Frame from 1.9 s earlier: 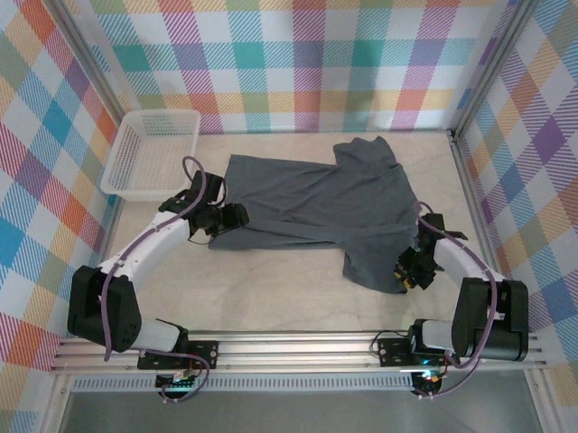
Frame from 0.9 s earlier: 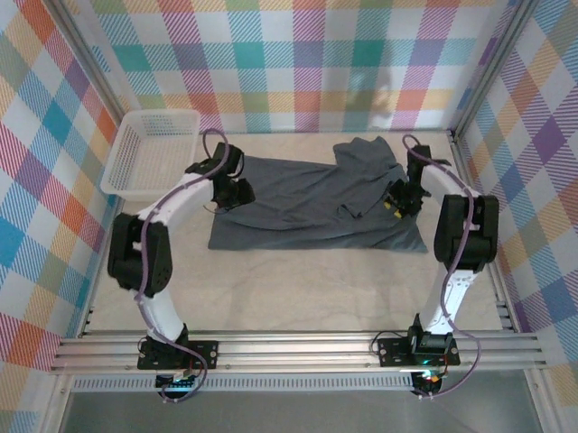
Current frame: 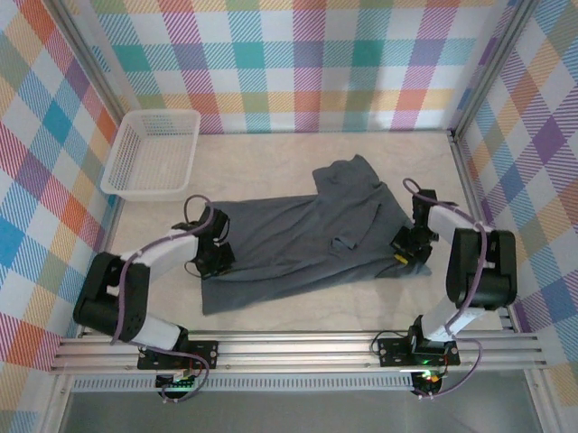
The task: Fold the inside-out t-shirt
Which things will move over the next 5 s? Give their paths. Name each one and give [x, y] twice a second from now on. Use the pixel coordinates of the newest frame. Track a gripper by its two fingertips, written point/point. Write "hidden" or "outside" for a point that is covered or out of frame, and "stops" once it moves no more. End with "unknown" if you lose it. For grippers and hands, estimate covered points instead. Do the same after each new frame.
dark gray t-shirt: [316, 241] [315, 245] [314, 248] [314, 248] [314, 248] [315, 249] [315, 249] [315, 248] [313, 250] [316, 260] [314, 266]
robot's left gripper: [225, 269]/[226, 269] [224, 216]/[239, 210] [221, 200]/[237, 195] [222, 200]/[237, 196] [216, 203]/[230, 198] [204, 195]/[218, 190] [209, 206]/[219, 203] [205, 200]/[205, 200] [205, 201]/[205, 201] [200, 230]/[200, 230] [196, 276]/[206, 269]
robot's right gripper: [401, 260]/[401, 260] [393, 187]/[405, 193] [379, 186]/[391, 190] [373, 183]/[384, 187] [375, 180]/[375, 180] [387, 162]/[387, 162] [384, 168]/[384, 168] [392, 169]/[392, 169] [391, 173]/[391, 173] [400, 198]/[400, 198] [398, 243]/[405, 248]

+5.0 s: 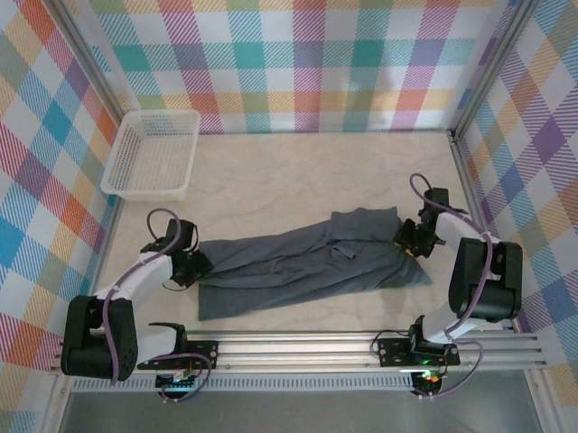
dark gray t-shirt: [314, 266] [314, 266] [314, 266] [314, 266] [314, 266] [314, 266] [314, 266] [314, 266] [314, 266] [311, 262] [302, 253]
robot's left gripper: [196, 276]/[206, 269] [196, 244]/[210, 234] [196, 247]/[209, 237] [198, 246]/[211, 237] [227, 233]/[244, 225] [228, 234]/[246, 227] [228, 237]/[246, 230] [236, 241]/[236, 241] [236, 247]/[237, 247] [237, 258]/[237, 257] [261, 203]/[261, 203]
robot's right gripper: [398, 242]/[405, 248] [396, 201]/[407, 210] [394, 207]/[394, 207] [399, 235]/[417, 247] [356, 212]/[372, 220] [351, 222]/[352, 223] [347, 270]/[357, 274] [370, 243]/[371, 243] [377, 284]/[378, 285] [377, 255]/[378, 255] [367, 255]/[367, 255]

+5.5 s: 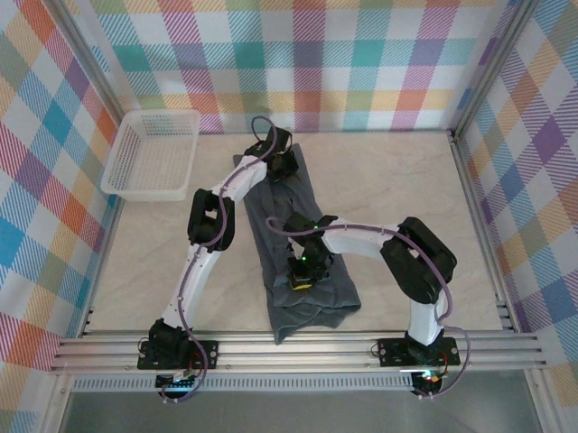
dark gray t-shirt: [293, 244] [291, 242] [290, 241] [289, 240] [289, 240] [289, 240] [289, 240] [290, 239] [290, 239] [286, 220] [282, 201]
robot's left gripper: [292, 170]/[292, 170] [262, 174]/[271, 168] [248, 274]/[264, 263] [262, 300]/[279, 284] [267, 297]/[283, 286] [271, 302]/[283, 295] [263, 305]/[278, 296] [273, 298]/[282, 294] [274, 298]/[274, 298] [273, 282]/[273, 282] [249, 196]/[249, 196]
robot's right gripper: [297, 287]/[298, 286] [337, 259]/[352, 260] [339, 291]/[342, 292] [328, 284]/[328, 284] [329, 285]/[329, 285] [330, 286]/[330, 287] [330, 286]/[330, 286] [330, 286]/[331, 286] [333, 288]/[334, 288] [335, 273]/[336, 273] [310, 177]/[310, 177]

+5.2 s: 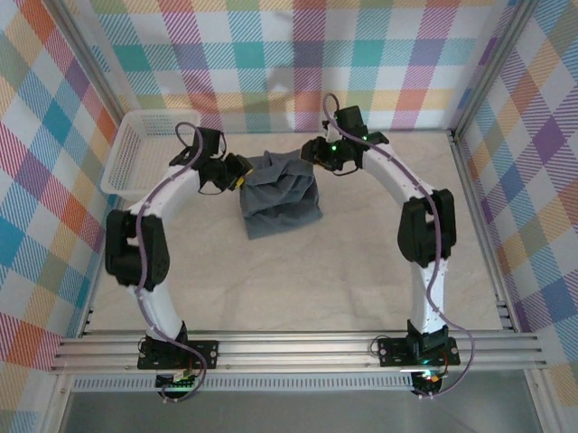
dark gray t-shirt: [280, 193] [278, 193] [278, 194] [286, 213] [296, 245] [301, 258] stops
robot's left gripper: [243, 178]/[249, 170] [227, 209]/[244, 191] [247, 233]/[253, 227] [251, 274]/[258, 270] [260, 281]/[278, 269] [274, 269]/[275, 269] [259, 213]/[268, 202] [232, 219]/[251, 203] [240, 236]/[257, 220] [255, 233]/[268, 218] [269, 220]/[280, 212]
robot's right gripper: [303, 156]/[313, 161] [321, 185]/[337, 193] [310, 212]/[311, 213] [329, 254]/[332, 256] [328, 252]/[341, 259] [328, 249]/[328, 249] [313, 191]/[323, 197] [323, 208]/[344, 214] [319, 213]/[324, 215] [321, 213]/[321, 213] [315, 213]/[328, 218]

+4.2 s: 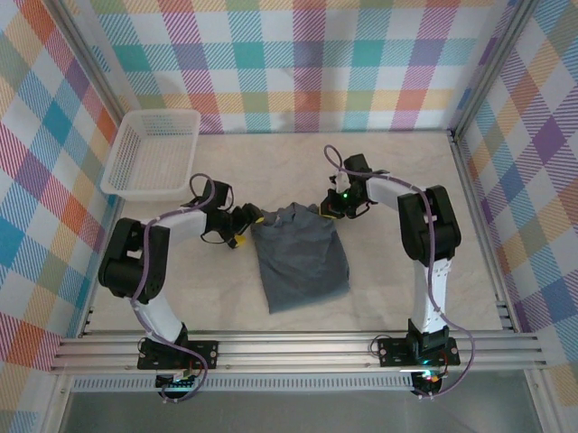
dark gray t-shirt: [300, 256] [303, 257] [303, 256] [300, 232] [290, 186] [284, 214] [282, 239] [280, 237] [281, 237] [282, 238] [313, 236]
robot's left gripper: [246, 237]/[261, 220] [268, 228]/[278, 218] [265, 220]/[282, 209] [278, 214]/[278, 214] [265, 142]/[265, 141] [254, 266]/[255, 265] [241, 224]/[242, 224] [231, 220]/[250, 216] [244, 226]/[262, 221] [246, 235]/[268, 230] [234, 234]/[255, 222]
robot's right gripper: [321, 214]/[321, 214] [321, 214]/[321, 214] [313, 211]/[329, 217] [320, 216]/[320, 216] [323, 142]/[323, 142] [322, 249]/[322, 250] [311, 217]/[311, 217] [314, 217]/[326, 221] [304, 243]/[310, 244] [297, 213]/[308, 215] [307, 209]/[323, 212]

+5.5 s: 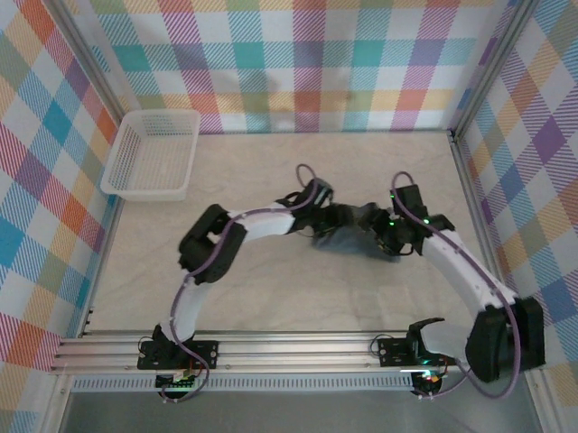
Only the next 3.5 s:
dark gray t-shirt: [357, 232] [373, 212] [390, 193] [402, 176] [406, 164] [408, 156] stops
robot's left gripper: [337, 228]/[352, 221] [334, 214]/[362, 208] [245, 204]/[276, 199] [216, 211]/[249, 204] [184, 219]/[218, 206] [156, 228]/[190, 218] [176, 226]/[207, 221] [186, 217]/[215, 215]
robot's right gripper: [362, 225]/[378, 241] [390, 236]/[398, 252] [393, 222]/[397, 229] [407, 179]/[411, 185] [411, 161]/[420, 170] [405, 212]/[429, 221] [378, 217]/[407, 217] [380, 209]/[409, 209]

